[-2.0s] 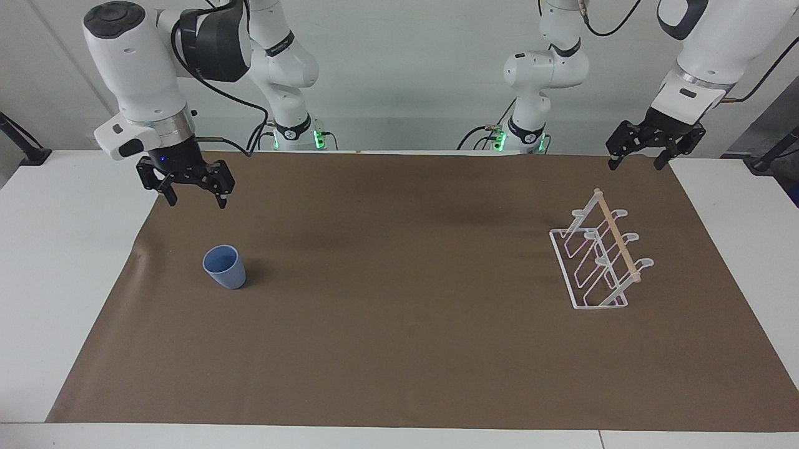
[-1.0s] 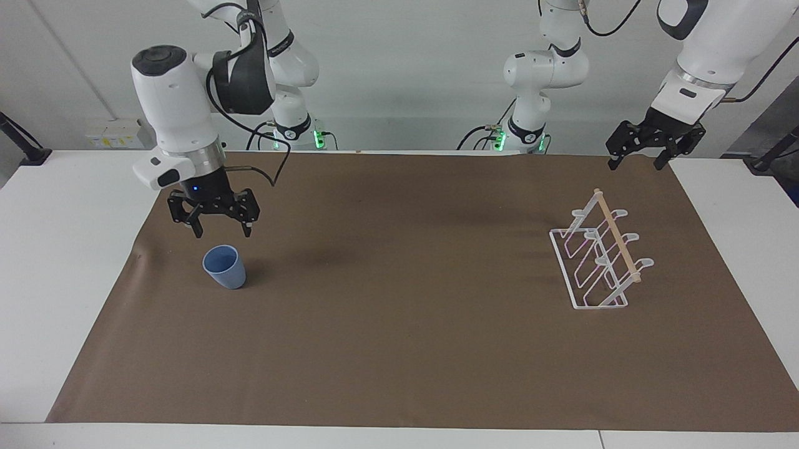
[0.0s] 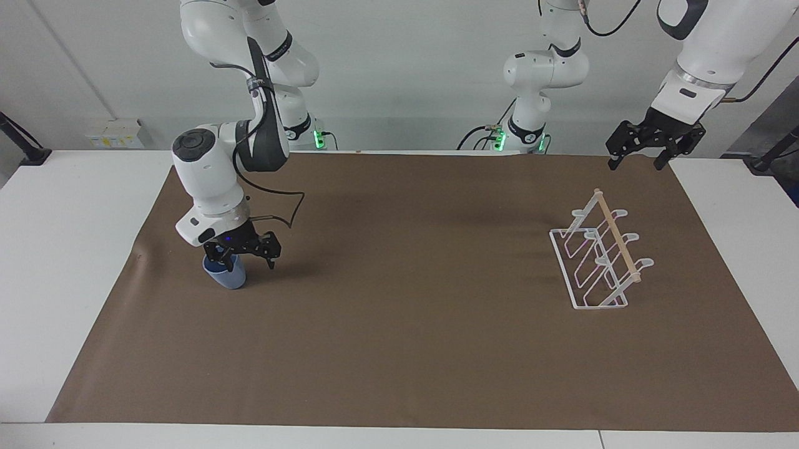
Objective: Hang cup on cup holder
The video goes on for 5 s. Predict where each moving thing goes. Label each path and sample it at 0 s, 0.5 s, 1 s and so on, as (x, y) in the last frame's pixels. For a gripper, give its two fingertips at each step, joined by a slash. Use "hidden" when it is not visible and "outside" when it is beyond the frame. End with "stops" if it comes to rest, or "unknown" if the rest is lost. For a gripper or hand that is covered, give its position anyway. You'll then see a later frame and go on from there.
blue plastic cup: (225, 267) (225, 267) (225, 267) (227, 269) (230, 263) (232, 232) (257, 202) (328, 195) (402, 193) (432, 188) (485, 182)
robot's left gripper: (615, 165)/(658, 164) (615, 165)/(658, 164) (615, 165)/(658, 164) (615, 165)/(658, 164) (615, 165)/(658, 164) (615, 165)/(658, 164) (615, 165)/(658, 164) (615, 165)/(657, 164) (595, 164)/(631, 162) (574, 172)/(577, 152) (559, 176)/(546, 148)
robot's right gripper: (233, 269)/(271, 266) (225, 264)/(263, 260) (230, 264)/(262, 260) (244, 267)/(247, 266) (244, 266)/(246, 266) (246, 231)/(248, 231) (283, 186)/(285, 186) (336, 181)/(338, 180) (416, 178)/(418, 177) (463, 177)/(465, 176) (485, 172)/(486, 172)

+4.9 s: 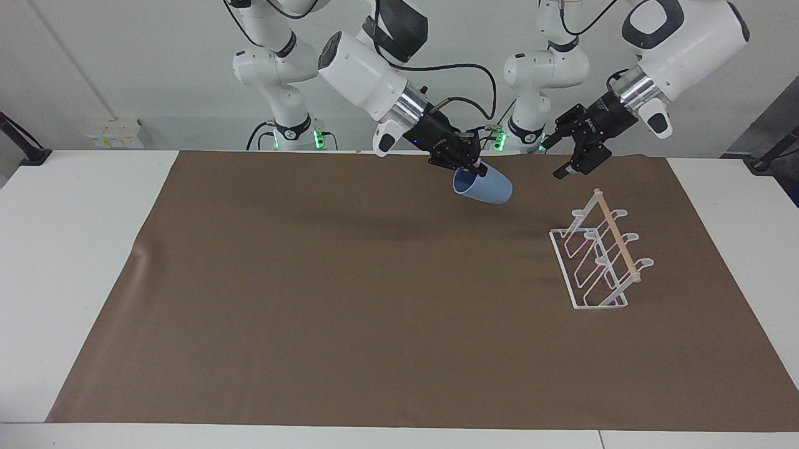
blue plastic cup: (483, 183) (492, 177) (492, 177) (492, 177) (492, 177) (490, 177) (489, 177) (508, 182) (541, 188) (593, 209) (621, 228)
robot's left gripper: (559, 175)/(548, 147) (555, 183)/(535, 155) (533, 182)/(516, 155) (525, 190)/(507, 164) (514, 191)/(497, 166) (512, 191)/(498, 172) (512, 191)/(499, 172) (529, 195)/(517, 177) (588, 204)/(579, 185) (632, 216)/(629, 198) (635, 239)/(642, 218)
robot's right gripper: (483, 174)/(485, 173) (489, 169)/(491, 168) (489, 169)/(491, 169) (489, 169)/(491, 169) (489, 169)/(491, 169) (489, 169)/(490, 169) (486, 170)/(493, 168) (477, 172)/(497, 166) (468, 179)/(490, 171) (400, 205)/(423, 189) (326, 219)/(349, 200)

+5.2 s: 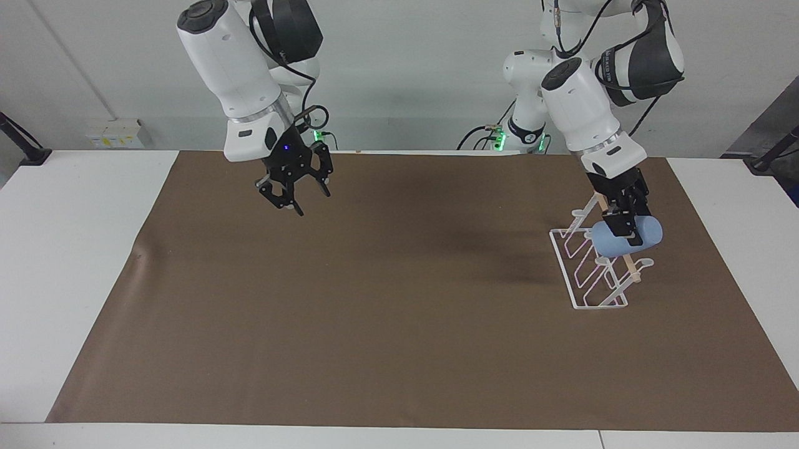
blue plastic cup: (625, 236) (618, 246) (613, 249) (610, 251) (600, 261) (588, 271) stops
robot's left gripper: (639, 242)/(648, 220) (632, 251)/(640, 229) (625, 254)/(634, 233) (622, 256)/(633, 235) (616, 258)/(628, 236) (604, 262)/(618, 235) (582, 258)/(594, 234) (571, 230)/(589, 211) (578, 196)/(612, 182) (601, 170)/(647, 166) (594, 163)/(638, 165)
robot's right gripper: (302, 213)/(326, 195) (244, 196)/(270, 184) (227, 183)/(255, 179) (232, 178)/(260, 177) (224, 177)/(265, 175) (221, 176)/(266, 174) (218, 176)/(263, 174) (203, 180)/(249, 180) stops

